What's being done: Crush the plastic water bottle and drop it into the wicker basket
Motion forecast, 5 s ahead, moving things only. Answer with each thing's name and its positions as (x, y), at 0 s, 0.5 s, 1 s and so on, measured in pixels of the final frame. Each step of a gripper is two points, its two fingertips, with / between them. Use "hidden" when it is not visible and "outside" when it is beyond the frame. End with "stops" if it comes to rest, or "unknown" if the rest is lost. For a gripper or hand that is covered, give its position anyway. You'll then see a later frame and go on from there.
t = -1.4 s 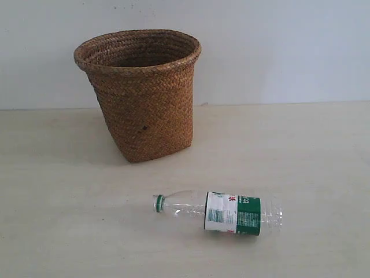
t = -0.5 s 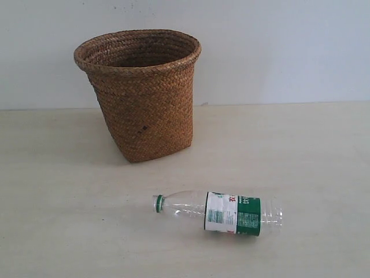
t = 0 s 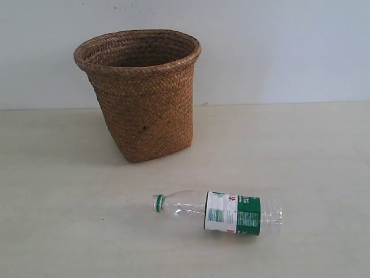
robot's left gripper: outside outside outside (10, 127)/(12, 127) outside (29, 65)/(31, 65) (88, 101)/(89, 102) (136, 167)/(135, 178) (165, 165)/(167, 192) (154, 186)/(149, 216) (159, 185)/(154, 214)

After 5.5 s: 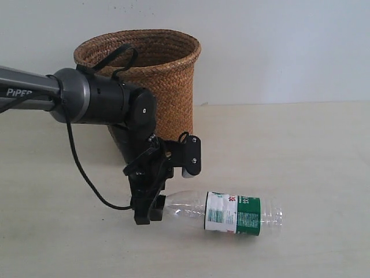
clear plastic water bottle with green and white label: (221, 213) (226, 208) (227, 208) (226, 208) (225, 209) (209, 209) (204, 208) (203, 208) (205, 210) (205, 211) (205, 213)
robot's left gripper: (162, 190)/(157, 219) (169, 201)/(167, 218) (155, 204)/(153, 221) (163, 205)/(162, 222) (165, 212)/(165, 230) (146, 214)/(145, 232) (144, 213)/(143, 230) stops
robot's right gripper: outside outside outside outside (293, 149)/(293, 149) (260, 161)/(260, 161) (244, 158)/(244, 158) (231, 181)/(231, 181) (237, 200)/(237, 200) (237, 212)/(237, 212) (235, 216)/(235, 216)

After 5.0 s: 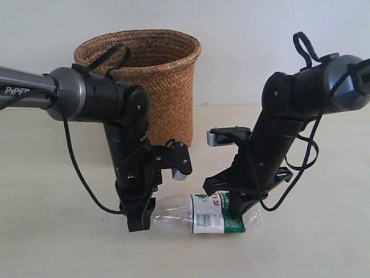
clear plastic water bottle with green and white label: (205, 213) (205, 210) (205, 210) (205, 210) (205, 211) (205, 212) (204, 211) (203, 211) (203, 210) (195, 158) (150, 106)
robot's left gripper: (143, 212)/(142, 229) (144, 213)/(143, 230) (145, 211)/(144, 228) (144, 212)/(144, 229) (144, 212)/(143, 229) (144, 212)/(143, 229) (144, 212)/(143, 229) (142, 214)/(142, 231) (142, 214)/(141, 231) (136, 163)/(135, 181) (74, 110)/(75, 130)
robot's right gripper: (235, 216)/(235, 216) (240, 185)/(240, 185) (221, 197)/(221, 197) (215, 200)/(215, 200) (219, 209)/(219, 209) (220, 215)/(220, 215) (225, 198)/(225, 198) (267, 61)/(267, 61) outside outside outside

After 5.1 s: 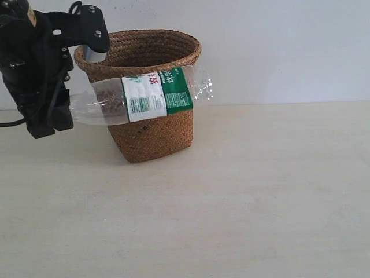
clear plastic water bottle with green and white label: (139, 97) (153, 132) (180, 42) hidden hidden hidden hidden hidden hidden hidden hidden
robot's left gripper: (64, 104)/(65, 124) (76, 148)/(79, 166) outside outside/(60, 26) (43, 28)/(46, 29) (43, 28)/(46, 29) (46, 24)/(49, 26) outside outside outside outside

